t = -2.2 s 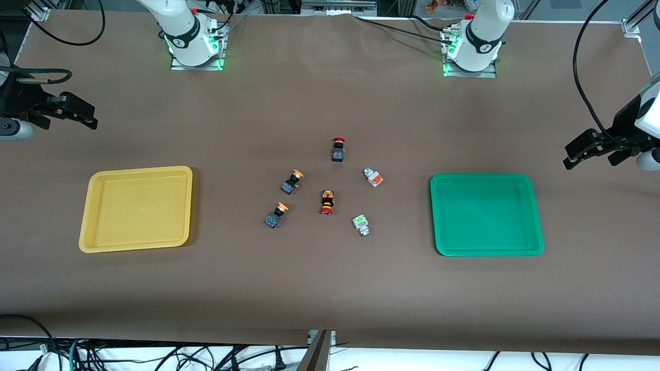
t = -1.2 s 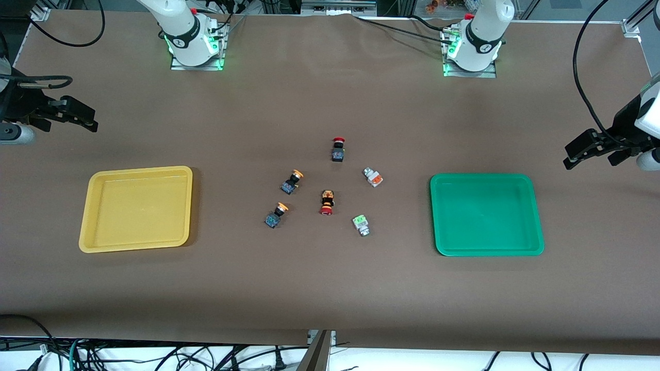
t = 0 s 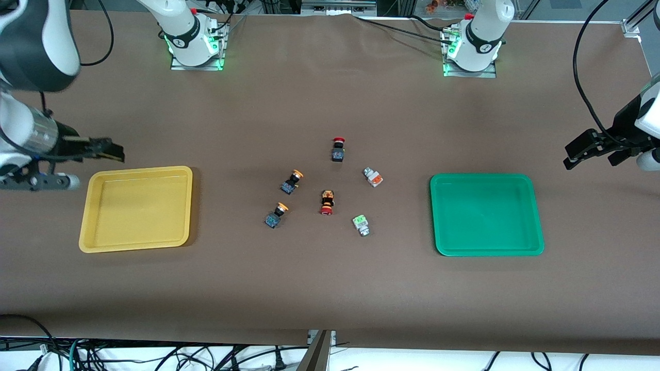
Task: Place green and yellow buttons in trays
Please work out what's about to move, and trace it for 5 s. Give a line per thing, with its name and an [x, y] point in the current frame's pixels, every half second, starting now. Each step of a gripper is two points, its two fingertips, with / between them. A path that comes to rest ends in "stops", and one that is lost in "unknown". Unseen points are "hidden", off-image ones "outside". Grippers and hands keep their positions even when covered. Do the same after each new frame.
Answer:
yellow-capped push button: [292, 182] [292, 182] [292, 182] [293, 182] [293, 183] [239, 190] [154, 196] [114, 202] hidden [124, 204] [124, 204]
robot's left gripper: [567, 165]/[608, 162] [568, 166]/[609, 162] [568, 166]/[610, 162] [568, 166]/[610, 162] [568, 166]/[610, 162] [559, 170]/[599, 166] [501, 167]/[536, 163] [416, 181]/[442, 166] [383, 185]/[406, 169] [366, 187]/[387, 172] [363, 182]/[381, 169]
robot's right gripper: [82, 157]/[120, 157] [161, 200]/[192, 206] [251, 195]/[277, 207] [279, 183]/[301, 196] [288, 184]/[301, 191] [236, 196]/[248, 200] [127, 199]/[140, 200] [108, 204]/[124, 204] [138, 208]/[166, 210] [220, 204]/[245, 214] [258, 215]/[280, 227]

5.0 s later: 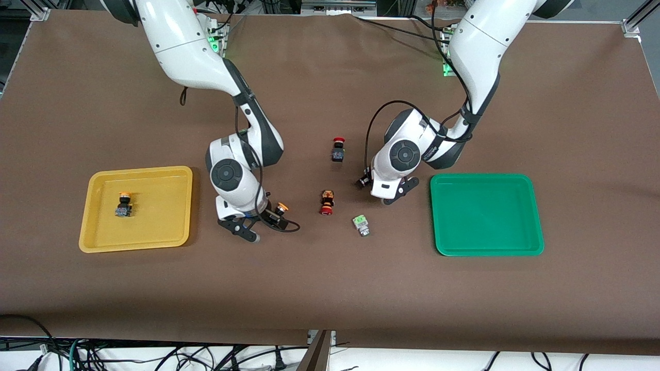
yellow-capped push button: [276, 214] [274, 214] [246, 209] [169, 203] [155, 203] stops
white and orange button: [373, 177] [377, 178] [414, 187] [480, 203] [489, 212] [489, 214] [489, 215] [489, 215] [489, 215] [489, 215] hidden
robot's left gripper: [363, 182]/[381, 169] [370, 179]/[379, 173] [409, 188]/[421, 184] [477, 205]/[490, 204] [480, 215]/[495, 215] [466, 213]/[495, 212] [406, 211]/[433, 203] [367, 232]/[390, 219] [347, 230]/[369, 218] [356, 229]/[367, 224] [402, 219]/[416, 216]
robot's right gripper: [257, 215]/[279, 227] [268, 219]/[281, 226] [237, 214]/[249, 218] [162, 209]/[175, 209] [142, 207]/[160, 206] [117, 209]/[147, 207] [82, 190]/[117, 187] [51, 146]/[92, 139] [38, 126]/[81, 120] stops

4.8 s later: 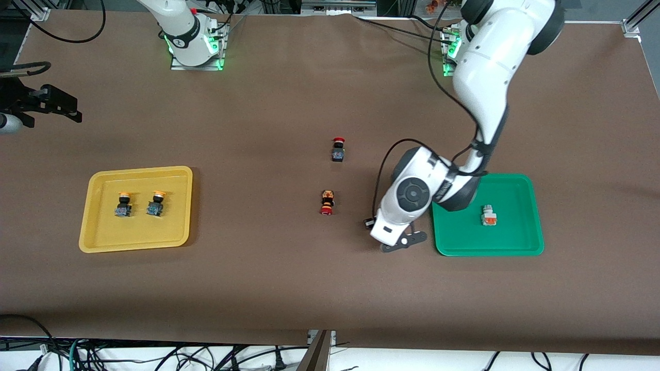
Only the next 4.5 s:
robot's left gripper: [374, 226]/[386, 222] [441, 218]/[455, 218] [456, 220]/[468, 221] [451, 223]/[480, 225] [477, 200]/[513, 203] [506, 149]/[549, 151] [541, 141]/[583, 141] [540, 138]/[582, 139] [548, 139]/[590, 140] [552, 149]/[595, 149]

